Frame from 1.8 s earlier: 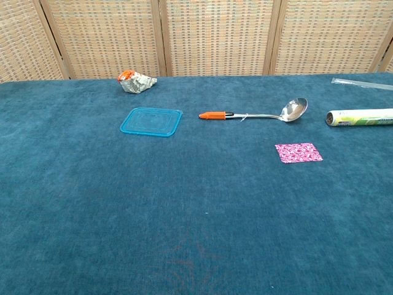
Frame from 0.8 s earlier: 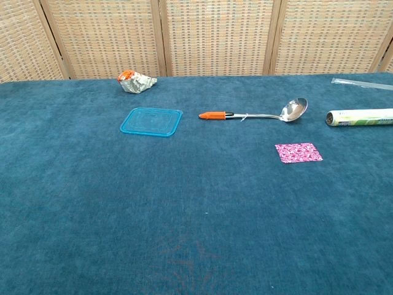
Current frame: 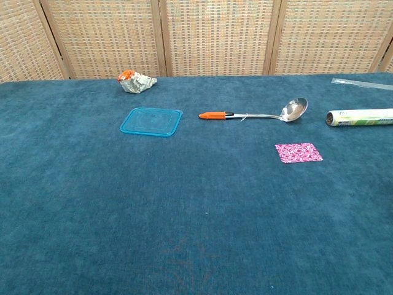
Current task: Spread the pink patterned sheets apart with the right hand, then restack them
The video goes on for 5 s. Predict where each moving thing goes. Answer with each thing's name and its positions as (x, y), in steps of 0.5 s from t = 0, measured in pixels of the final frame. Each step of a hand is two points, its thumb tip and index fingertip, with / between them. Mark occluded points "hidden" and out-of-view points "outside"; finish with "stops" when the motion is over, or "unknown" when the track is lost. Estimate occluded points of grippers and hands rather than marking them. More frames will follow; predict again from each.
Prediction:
pink patterned sheet: (299, 153) (299, 153) (299, 153) (299, 153) (299, 153) (299, 153) (299, 153) (299, 153) (299, 153) (302, 153) (313, 157)
right robot hand: outside (376, 138)/(335, 104) (357, 145)/(320, 116) (340, 163)/(303, 126) (338, 174)/(300, 125) (340, 187)/(298, 140) (330, 189)/(293, 147) (329, 189)/(293, 149) (329, 189)/(294, 150) (335, 194)/(299, 154) (350, 199)/(310, 158)

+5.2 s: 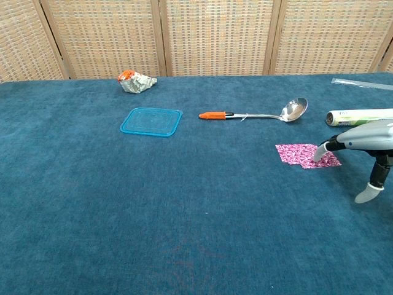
pink patterned sheet: (317, 158) (333, 167) (348, 177) stops
pink patterned sheet: (304, 154) (305, 155) (305, 155) (305, 155) (305, 155) (305, 154) (307, 153) (310, 152) (313, 152) (314, 152) (319, 151)
right robot hand: (356, 201)/(315, 160) (377, 211)/(330, 169) (392, 220)/(345, 177) (368, 204)/(320, 162) (348, 199)/(305, 160) (347, 198)/(305, 160) (349, 196)/(307, 159) (356, 192)/(315, 155) (364, 189)/(324, 152) (351, 187)/(311, 150) (356, 190)/(316, 154)

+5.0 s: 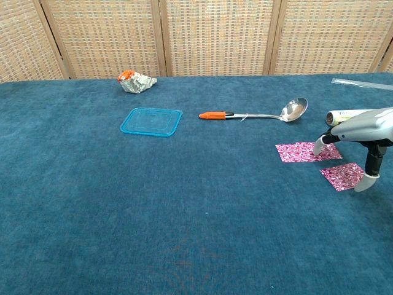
pink patterned sheet: (319, 151) (335, 149) (341, 148) stops
right robot hand: (356, 190)/(316, 154) (371, 188)/(332, 152) (373, 180)/(335, 144) (347, 162)/(316, 131) (327, 158)/(302, 130) (317, 159)/(295, 133) (314, 160)/(293, 132) stops

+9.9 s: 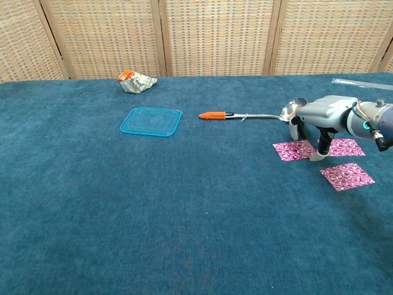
pink patterned sheet: (295, 150) (295, 150) (295, 150) (295, 150) (296, 150) (299, 150) (308, 145) (324, 146) (341, 157) (349, 166) (351, 172)
right robot hand: (311, 160)/(295, 140) (310, 160)/(295, 140) (310, 160)/(295, 140) (310, 160)/(295, 140) (310, 160)/(296, 140) (313, 159)/(298, 140) (322, 155)/(307, 137) (339, 156)/(322, 137) (358, 166)/(338, 147) (367, 175)/(346, 155) (370, 179)/(347, 156)

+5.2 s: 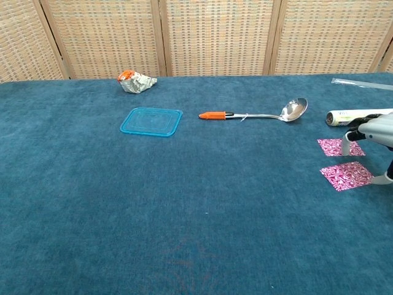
right robot hand: (371, 181)/(346, 155) (356, 154)/(332, 128) (349, 147)/(330, 125) (350, 150)/(332, 127) (350, 152)/(333, 129) (350, 154)/(336, 131) (352, 157)/(337, 134) stops

